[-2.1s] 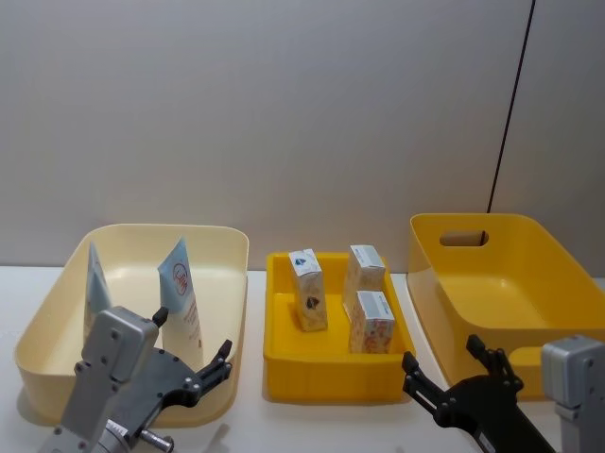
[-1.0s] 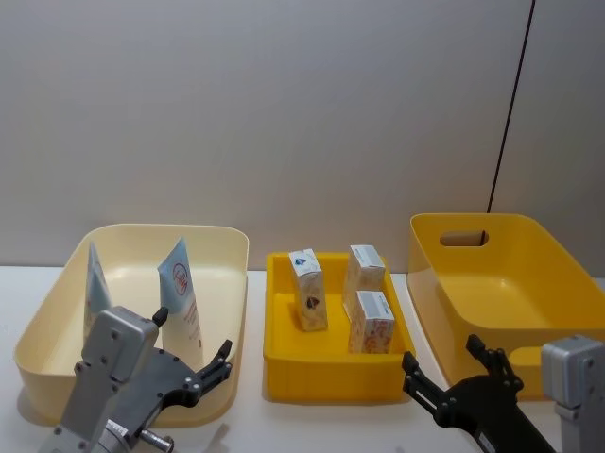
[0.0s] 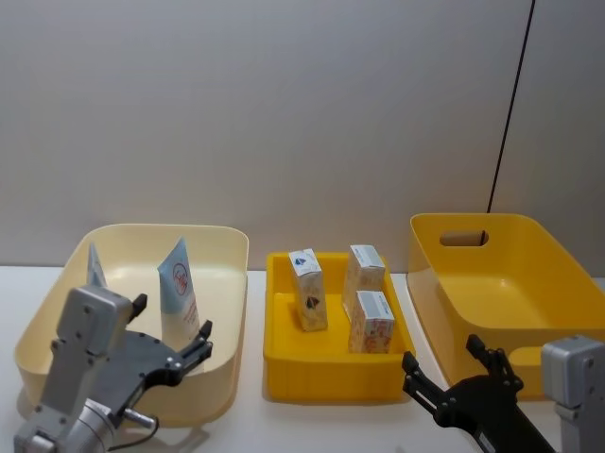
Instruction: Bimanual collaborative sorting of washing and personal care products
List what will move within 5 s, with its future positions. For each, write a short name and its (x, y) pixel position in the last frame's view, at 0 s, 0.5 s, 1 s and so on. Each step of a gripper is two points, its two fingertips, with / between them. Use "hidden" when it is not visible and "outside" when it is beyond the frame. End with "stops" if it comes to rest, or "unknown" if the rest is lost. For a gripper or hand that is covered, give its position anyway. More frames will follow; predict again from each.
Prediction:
blue and white tube with red logo: (181, 310) (181, 310) (181, 310) (177, 309) (169, 307) (165, 307) (163, 267) (191, 231) (242, 254) (286, 275) (297, 286)
robot's left gripper: (144, 297)/(206, 323) (137, 292)/(197, 312) (137, 290)/(194, 305) (143, 277)/(193, 288) (157, 276)/(181, 281) (160, 274)/(174, 277) (156, 239)/(170, 243) (185, 201)/(199, 206) (246, 212)/(260, 219) (290, 244)/(302, 252) (299, 252)/(312, 260)
robot's right gripper: (407, 356)/(470, 338) (407, 356)/(470, 338) (407, 356)/(470, 338) (407, 356)/(470, 338) (407, 356)/(470, 338) (407, 356)/(470, 338) (407, 356)/(470, 338) (407, 356)/(470, 338) (407, 356)/(470, 338) (407, 356)/(470, 338) (396, 357)/(458, 336)

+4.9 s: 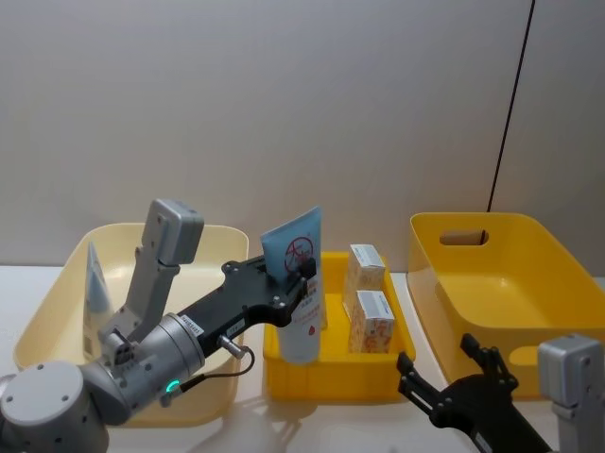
blue and white tube with red logo: (296, 285) (299, 288) (301, 290) (301, 290) (300, 290) (301, 286) (334, 264) (407, 219) (481, 175) (529, 176) (539, 212)
robot's left gripper: (299, 251)/(311, 260) (302, 255)/(315, 263) (303, 255)/(316, 264) (304, 256)/(316, 264) (303, 256)/(316, 264) (298, 250)/(326, 268) (286, 243)/(336, 277) stops
robot's right gripper: (402, 357)/(464, 337) (357, 355)/(414, 327) (307, 339)/(360, 308) (278, 327)/(327, 298) (276, 319)/(311, 298) (277, 317)/(307, 299) (299, 285)/(327, 271) (360, 211)/(387, 203) (441, 175)/(471, 171) (506, 193)/(538, 191) (520, 234)/(552, 232)

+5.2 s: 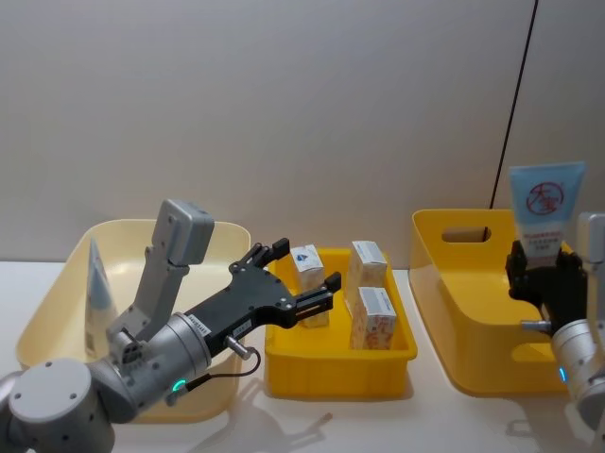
blue and white tube with red logo: (544, 226) (535, 256) (531, 292) (530, 307) stops
robot's left gripper: (286, 243)/(336, 277) (286, 243)/(337, 277) (286, 243)/(337, 277) (286, 243)/(336, 277) (286, 243)/(337, 277) (286, 243)/(336, 277) (286, 243)/(336, 277) (286, 243)/(336, 277) (283, 245)/(334, 279) (239, 272)/(293, 305) (188, 298)/(246, 331)
robot's right gripper: (518, 247)/(549, 245) (511, 261)/(550, 258) (497, 266)/(563, 262) (497, 268)/(563, 264) (499, 264)/(564, 260) (498, 250)/(563, 247) (497, 241)/(562, 240) (507, 208)/(575, 208) (510, 193)/(580, 193) (478, 240)/(545, 235) (438, 302)/(502, 289)

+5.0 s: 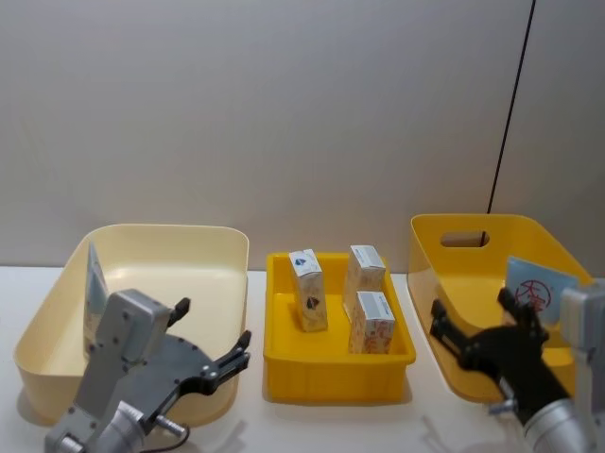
soap box with pink pattern: (372, 327) (372, 327) (372, 327) (372, 327) (372, 327) (372, 327) (370, 327) (363, 326) (365, 307) (387, 259) (452, 193)
robot's left gripper: (188, 298)/(246, 331) (165, 309)/(226, 341) stops
robot's right gripper: (438, 302)/(502, 289) (407, 354)/(470, 336) (407, 356)/(469, 338) (396, 345)/(458, 328) (372, 323)/(431, 306) (350, 316)/(407, 301) (334, 315)/(388, 303) (339, 312)/(370, 305) (345, 298)/(368, 293) (360, 238)/(384, 233) (433, 155)/(460, 152)

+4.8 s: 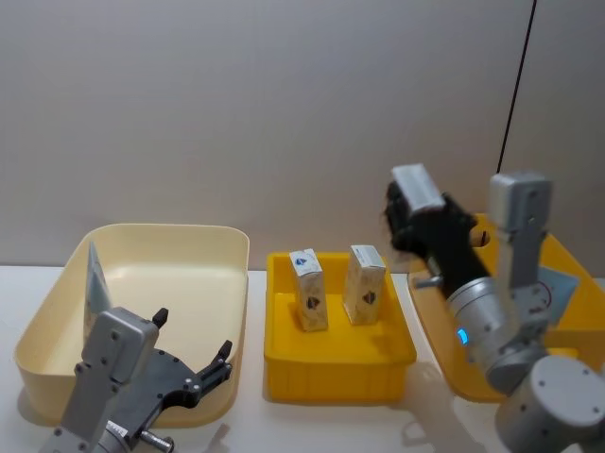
blue and white tube with red logo: (533, 306) (533, 306) (533, 306) (533, 306) (533, 306) (531, 306) (522, 310) (521, 310) (527, 305) stops
soap box with pink pattern: (413, 215) (511, 160) (589, 161) hidden (603, 259) (584, 278) (532, 291) (512, 294) stops
robot's right gripper: (394, 187)/(419, 183) (500, 128)/(529, 127) (597, 134)/outside outside (596, 220)/outside (574, 246)/outside (554, 252)/outside (550, 245)/outside (567, 202)/outside (545, 216)/outside (469, 283)/(537, 274)

